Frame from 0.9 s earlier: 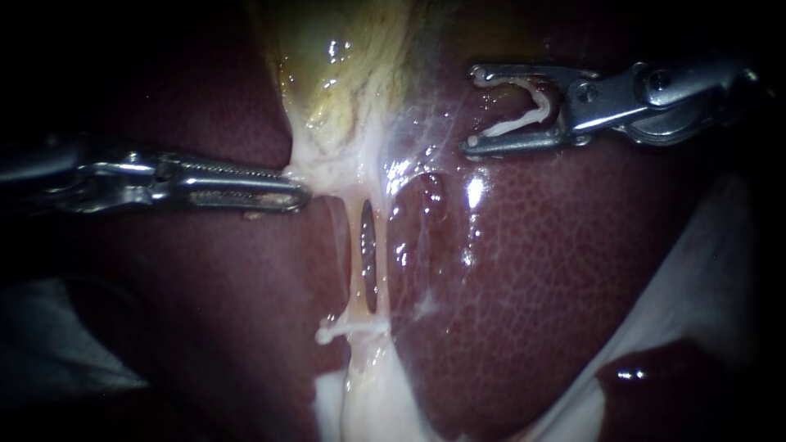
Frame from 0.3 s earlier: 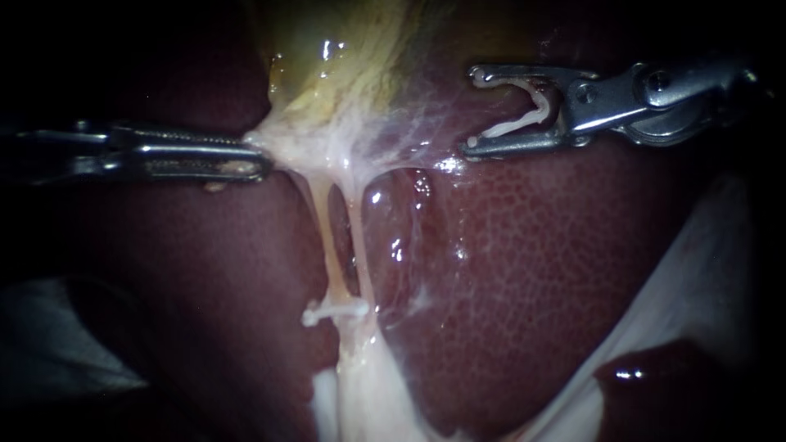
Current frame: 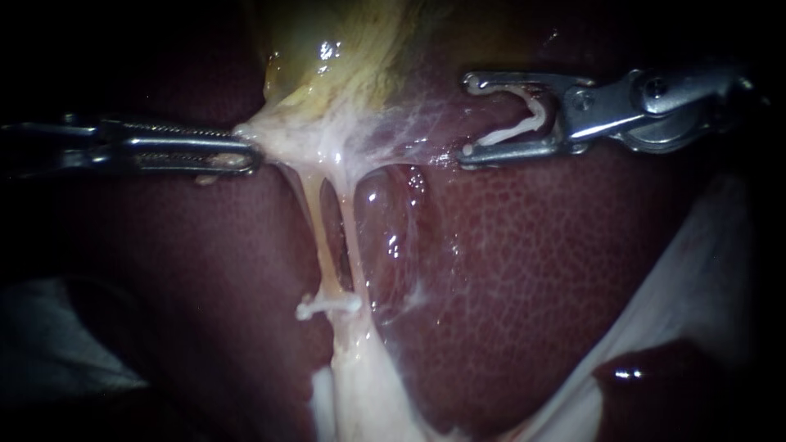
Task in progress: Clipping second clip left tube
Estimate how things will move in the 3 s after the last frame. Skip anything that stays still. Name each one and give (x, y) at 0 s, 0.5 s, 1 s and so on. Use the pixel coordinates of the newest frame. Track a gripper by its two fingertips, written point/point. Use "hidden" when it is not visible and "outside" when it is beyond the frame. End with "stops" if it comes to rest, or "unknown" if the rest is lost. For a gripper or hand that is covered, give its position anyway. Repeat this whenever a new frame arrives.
white polymer clip: (508, 114) (437, 225) (384, 286) (364, 288) (342, 295) (326, 309) (318, 311)
right gripper: (465, 79)/(461, 161) (395, 193)/(387, 268) (346, 260)/(336, 323) (331, 264)/(321, 324) (307, 271)/(300, 331) (283, 288)/(282, 348) (274, 303)/(274, 338)

